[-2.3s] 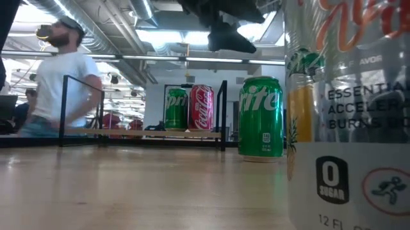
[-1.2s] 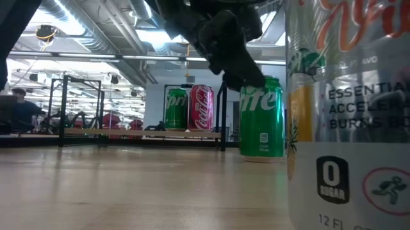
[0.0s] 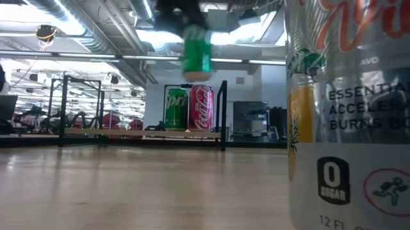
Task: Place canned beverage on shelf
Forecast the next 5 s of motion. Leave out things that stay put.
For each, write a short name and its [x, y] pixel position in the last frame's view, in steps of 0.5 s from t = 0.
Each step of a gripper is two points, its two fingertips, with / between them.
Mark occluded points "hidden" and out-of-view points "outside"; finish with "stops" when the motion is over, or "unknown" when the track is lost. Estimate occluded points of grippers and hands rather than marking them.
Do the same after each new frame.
green Sprite can: [197, 52] [181, 84] [172, 104] stops
robot's left gripper: [194, 42]/[205, 32] [170, 83]/[183, 78] [173, 91]/[185, 87] [171, 96]/[184, 93] [171, 97]/[184, 94] [170, 90]/[185, 85] [178, 19]/outside outside outside outside outside

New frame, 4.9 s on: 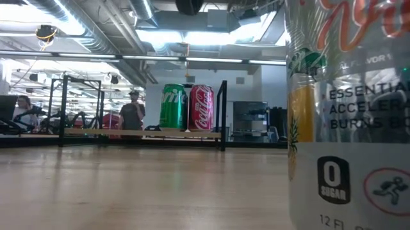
silver pineapple Celsius can: [359, 105] [365, 104] [353, 72] [264, 49] [157, 29] [150, 65] [150, 89] [150, 103] stops
robot's left gripper: outside outside [338, 7]/outside outside [167, 14]/[173, 2] [158, 54]/[161, 46] [155, 74]/[157, 66] [157, 90]/[158, 83] [157, 81]/[159, 70] [166, 34]/[167, 18] [168, 23]/[169, 0]
robot's right gripper: outside outside outside outside outside/[328, 14] [300, 17]/[305, 28] [293, 20]/[299, 30] [290, 17]/[296, 28] [291, 15]/[296, 28] [286, 31]/[298, 39] [277, 53]/[287, 57]

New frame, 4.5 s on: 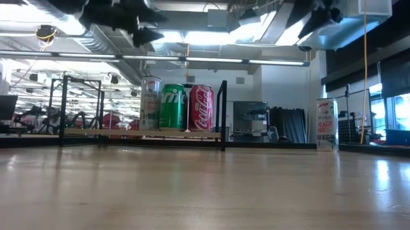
robot's left gripper: [166, 34]/[167, 18] [168, 23]/[169, 0] outside outside outside outside outside outside outside outside outside
robot's right gripper: [286, 31]/[298, 39] [277, 53]/[287, 57] [265, 33]/[269, 43] outside/[298, 14] outside outside outside outside outside outside outside

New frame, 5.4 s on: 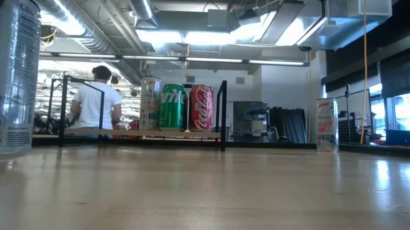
silver pineapple Celsius can: [10, 77] [22, 84] [28, 86] [51, 74] [136, 63] [138, 86] [143, 100] [148, 100] stops
robot's left gripper: outside outside [41, 49]/[16, 25] [68, 41]/[61, 25] [135, 44]/[141, 39] [141, 69]/[149, 67] [143, 83]/[152, 80] [147, 77]/[157, 72] [149, 51]/[158, 45] [147, 46]/[154, 36] [156, 40]/[162, 27]
robot's right gripper: outside/[321, 0] outside/[322, 2] outside/[323, 2] outside/[316, 7] [287, 36]/[287, 41] [285, 53]/[286, 55] [278, 54]/[280, 57] [279, 55]/[280, 57] [287, 59]/[297, 61] [309, 80]/[324, 77] [312, 95]/[327, 90]

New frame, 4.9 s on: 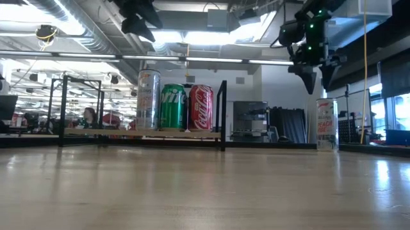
white peach Celsius can: [327, 125] [328, 125] [329, 125] [328, 125] [327, 124] [326, 124] [287, 97] [255, 81] [236, 96] [229, 112] [231, 112]
robot's left gripper: [156, 40]/[162, 28] [156, 40]/[161, 28] [156, 40]/[161, 28] [156, 40]/[161, 28] [156, 40]/[161, 28] [156, 40]/[161, 27] [160, 35]/[165, 21] [163, 19]/outside [143, 8]/outside [124, 31]/[131, 0] [126, 32]/[134, 2]
robot's right gripper: [311, 93]/[326, 88] [317, 103]/[331, 97] [318, 107]/[331, 102] [311, 99]/[324, 95] [318, 105]/[332, 101] [317, 108]/[328, 107] [291, 78]/[299, 84] [259, 49]/[262, 61] [237, 62]/[241, 75] [233, 82]/[238, 90] [244, 73]/[248, 78]

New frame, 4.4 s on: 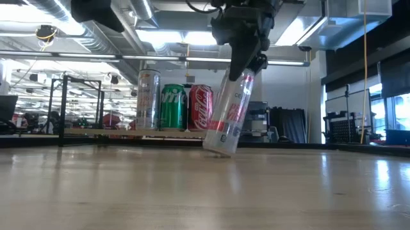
white peach Celsius can: [229, 112] [231, 112] [233, 112] [230, 111] [223, 110] [222, 111] [222, 111] [222, 111] [222, 111] [225, 111] [195, 80]
robot's left gripper: [123, 31]/[130, 1] [125, 31]/[132, 1] [126, 31]/[134, 2] [131, 27]/outside [131, 27]/outside [137, 26]/outside [194, 24]/outside [216, 67]/[234, 53] [219, 77]/[237, 65] [222, 85]/[239, 74] [210, 48]/[219, 33]
robot's right gripper: [233, 82]/[239, 90] [245, 76]/[249, 81] [236, 80]/[242, 85] [225, 81]/[232, 89] [217, 79]/[226, 88] [214, 66]/[221, 80] outside/[257, 12] [296, 6]/[296, 27] [301, 21]/[301, 39] [299, 19]/[299, 38] [297, 14]/[296, 35]

